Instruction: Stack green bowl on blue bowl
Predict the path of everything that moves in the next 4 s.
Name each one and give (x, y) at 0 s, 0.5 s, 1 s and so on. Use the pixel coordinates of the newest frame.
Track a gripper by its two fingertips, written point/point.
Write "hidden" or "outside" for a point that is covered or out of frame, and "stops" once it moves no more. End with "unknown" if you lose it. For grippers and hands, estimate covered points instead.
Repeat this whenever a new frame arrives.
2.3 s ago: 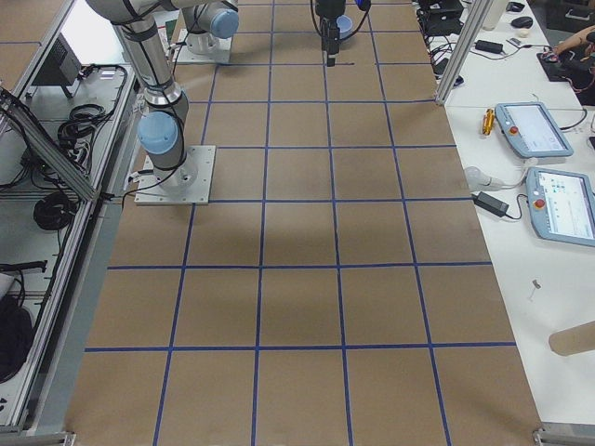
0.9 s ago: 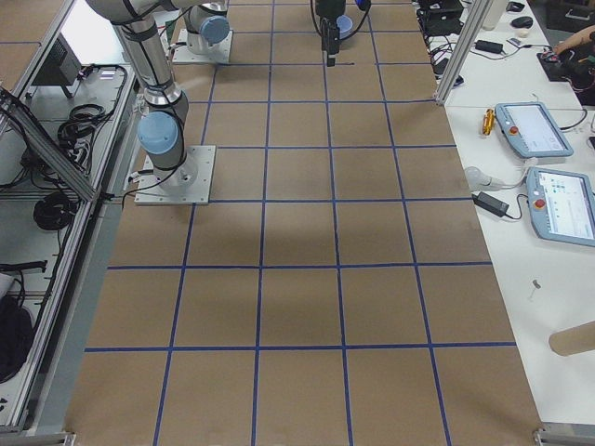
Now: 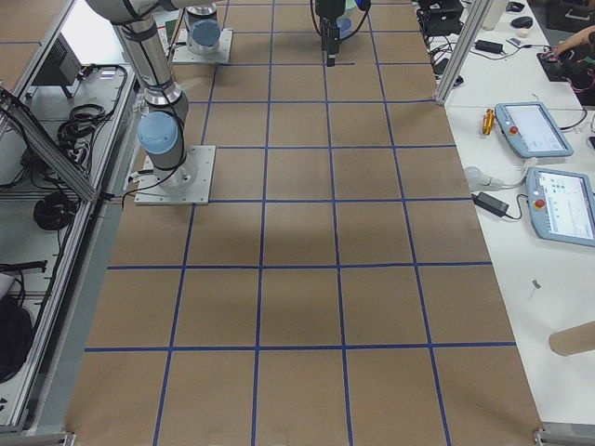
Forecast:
green bowl: (347, 5) (344, 16) (343, 22) stops
robot's left gripper: (322, 11)/(321, 11) (320, 16)/(318, 16) (326, 13)/(313, 15) (329, 6)/(311, 11) outside/(313, 3) outside outside outside outside

